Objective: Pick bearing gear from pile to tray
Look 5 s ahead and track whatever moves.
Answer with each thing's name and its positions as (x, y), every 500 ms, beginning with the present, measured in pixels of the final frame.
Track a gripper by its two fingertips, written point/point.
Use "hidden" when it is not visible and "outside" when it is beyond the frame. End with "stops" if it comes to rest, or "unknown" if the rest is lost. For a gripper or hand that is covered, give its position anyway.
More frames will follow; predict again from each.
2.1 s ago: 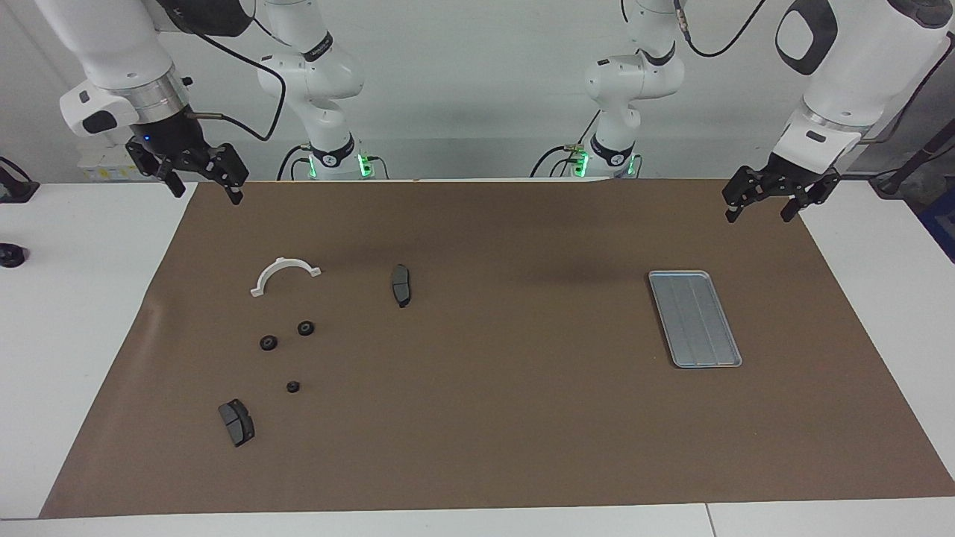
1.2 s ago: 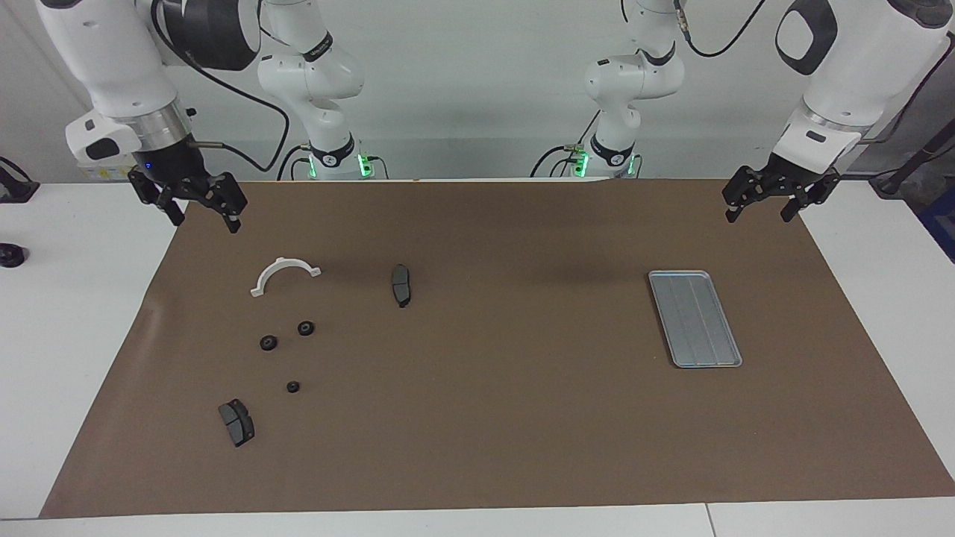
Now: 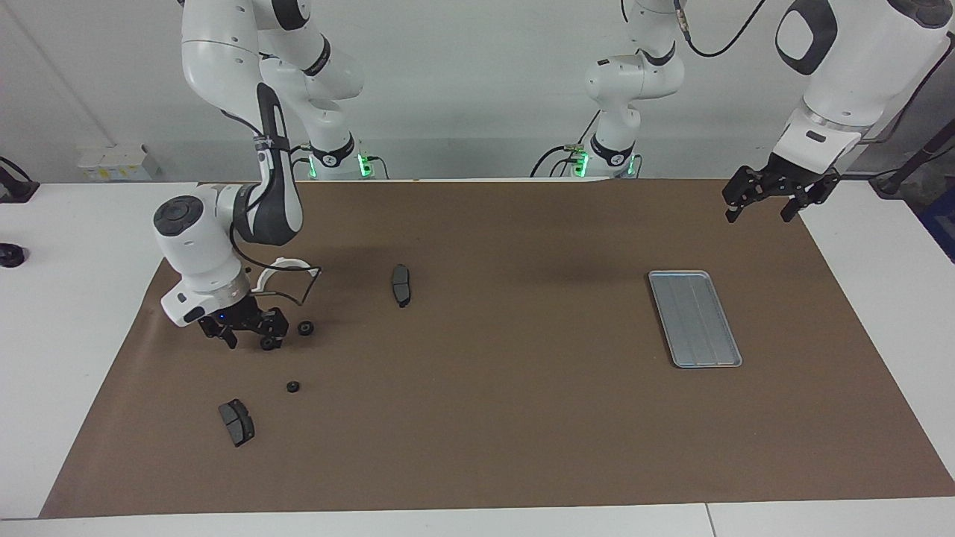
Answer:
black bearing gear: (269, 343) (269, 343) (269, 343) (281, 337) (348, 322) (451, 312) (482, 333) (480, 343) stops
robot's left gripper: (733, 218)/(785, 217) (733, 218)/(785, 217) (733, 218)/(785, 217) (733, 218)/(784, 217) (734, 217)/(785, 216) (745, 217)/(795, 215) (754, 231)/(802, 227) (675, 269)/(718, 258) (565, 303)/(607, 293) (528, 344)/(568, 333) (513, 355)/(553, 347)
robot's right gripper: (235, 345)/(277, 345) (252, 346)/(285, 344) (255, 344)/(282, 342) (258, 343)/(274, 343) (343, 322)/(359, 324) (444, 311)/(459, 313) (474, 336)/(489, 339) (417, 332)/(458, 343) (278, 330)/(326, 334) (271, 329)/(315, 323) (283, 332)/(319, 326)

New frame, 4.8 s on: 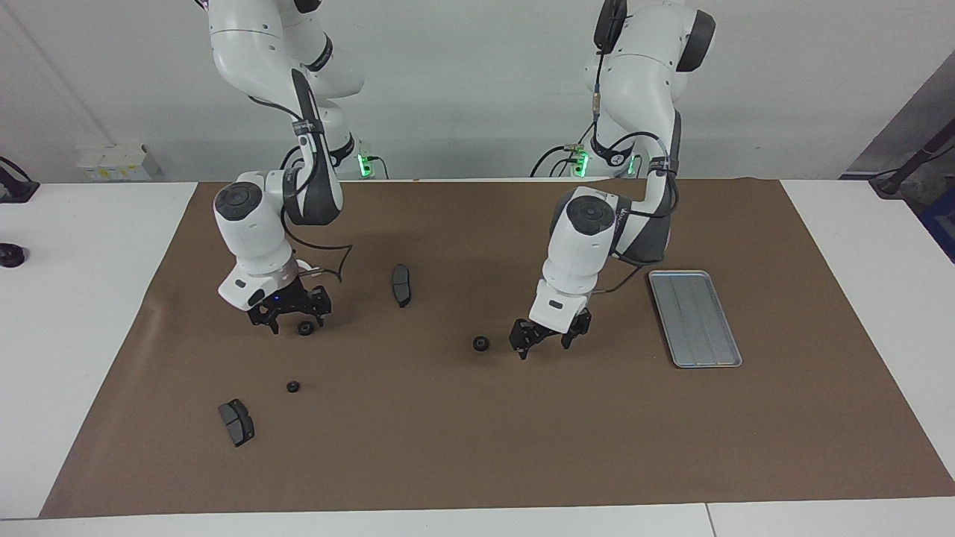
black bearing gear: (480, 343) (480, 343) (480, 343) (480, 343) (480, 343) (480, 343) (480, 343) (479, 342) (481, 343) (534, 362) (648, 374)
black bearing gear: (306, 328) (306, 328) (304, 328) (303, 327) (301, 324) (306, 321) (307, 321) (308, 321) (316, 319) (346, 314) (436, 304)
robot's left gripper: (524, 356)/(563, 346) (486, 344)/(527, 339) (480, 350)/(520, 346) (478, 356)/(518, 352) (463, 346)/(504, 344) (462, 349)/(502, 350) (459, 346)/(492, 349) (464, 346)/(487, 348) (468, 346)/(483, 347) (516, 366)/(532, 366) (648, 382)/(664, 381)
robot's right gripper: (277, 331)/(320, 324) (287, 331)/(317, 326) (290, 330)/(314, 327) (296, 330)/(311, 328) (292, 323)/(308, 321) (299, 321)/(315, 320) (301, 321)/(317, 320) (301, 321)/(318, 320) (302, 321)/(319, 320) (339, 314)/(355, 314) (426, 301)/(442, 302)

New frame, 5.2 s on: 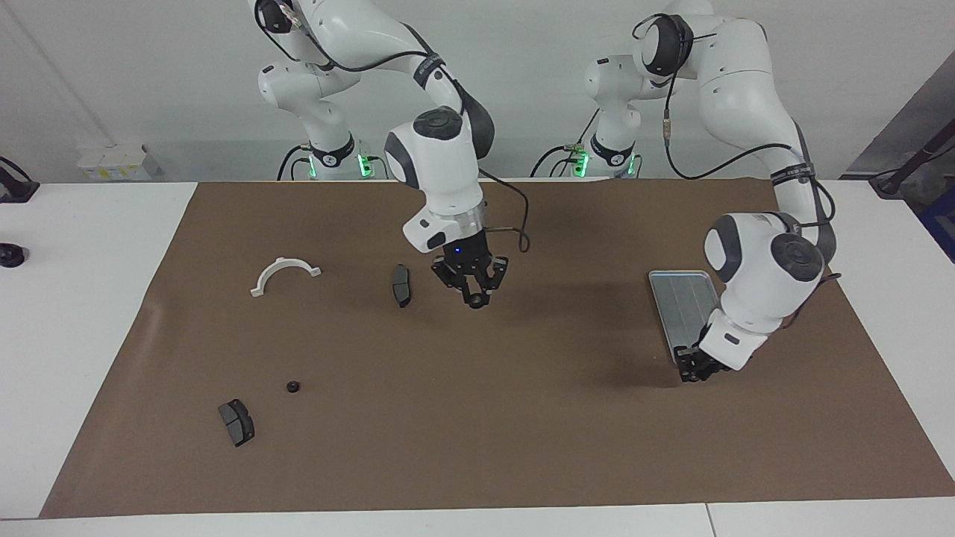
black bearing gear: (688, 371) (722, 335) (706, 327) hidden (706, 327) (706, 327) (706, 327) (706, 327) (706, 327) (706, 327) hidden
black bearing gear: (476, 300) (543, 334) (546, 334) (543, 339) (543, 339) (543, 339) (543, 339) (543, 339) (546, 340) (572, 346) (666, 346)
small black bearing gear: (293, 386) (293, 386) (293, 386) (293, 386) (293, 386) (293, 386) (293, 386) (293, 386) (292, 386) (291, 382) (336, 336)
robot's left gripper: (685, 377)/(701, 376) (719, 343)/(734, 344) (690, 324)/(723, 328) (614, 331)/(656, 331) (521, 336)/(564, 336) (517, 346)/(555, 347) (522, 338)/(555, 339) (526, 335)/(551, 336) (534, 336)/(549, 336) (565, 346)/(580, 346) (668, 346)/(683, 346)
robot's right gripper: (469, 301)/(485, 302) (536, 335)/(552, 336) (535, 334)/(556, 334) (464, 320)/(510, 326) (309, 334)/(359, 340) (251, 360)/(298, 362) (266, 387)/(304, 388) (279, 386)/(302, 386) (281, 387)/(300, 388) (283, 384)/(294, 384) (336, 335)/(347, 336)

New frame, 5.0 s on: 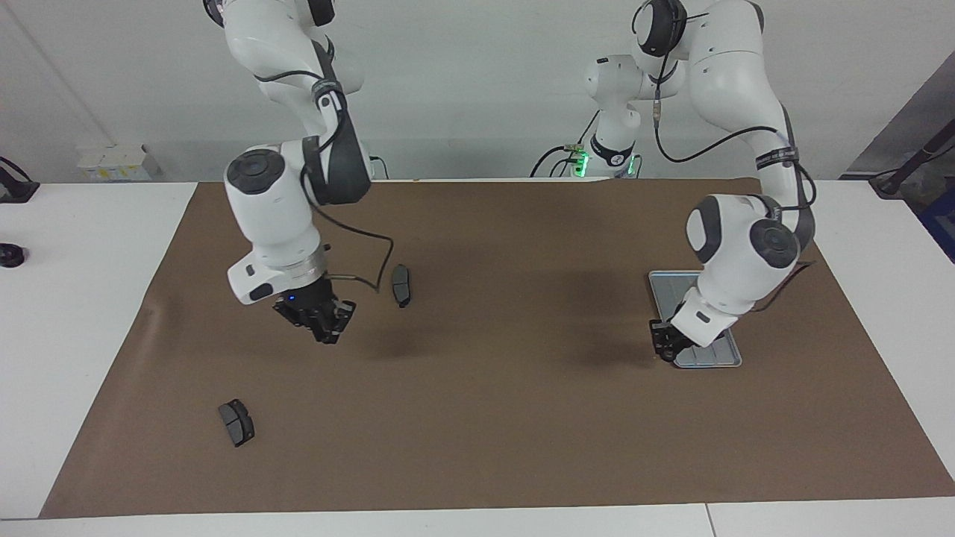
black bearing gear: (662, 349) (710, 306) (689, 299) stops
small black bearing gear: (327, 337) (460, 320) (515, 336) (528, 346) (528, 346) (528, 346) (528, 346) (528, 346) (528, 346) (532, 346) (636, 351)
robot's left gripper: (661, 349)/(676, 349) (705, 304)/(719, 306) (687, 288)/(706, 293) (679, 294)/(720, 302) (588, 315)/(631, 315) (511, 337)/(554, 338) (512, 351)/(549, 352) (513, 352)/(543, 353) (515, 348)/(535, 348) (522, 347)/(532, 347) (617, 366)/(628, 365)
robot's right gripper: (326, 337)/(338, 339) (454, 321)/(465, 323) (513, 339)/(523, 340) (506, 344)/(533, 347) (389, 341)/(437, 349) (262, 308)/(313, 319) (204, 266)/(254, 275) (165, 220)/(215, 227) (156, 180)/(210, 185) (156, 180)/(212, 185) (164, 182)/(220, 186)

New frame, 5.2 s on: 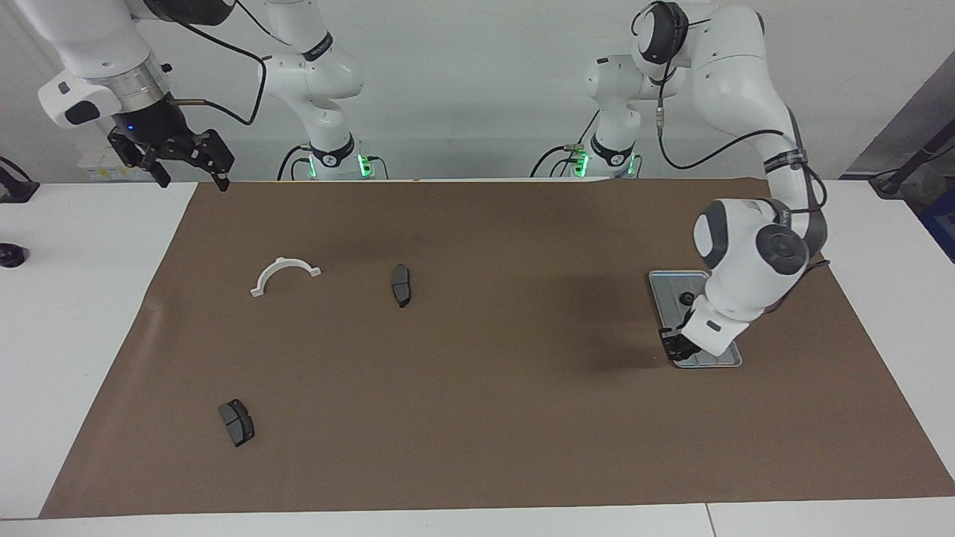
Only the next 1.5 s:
small black bearing gear: (671, 352) (712, 341) stops
robot's left gripper: (663, 358)/(674, 357) (709, 339)/(721, 339) (700, 335)/(738, 336) (724, 282)/(770, 283)

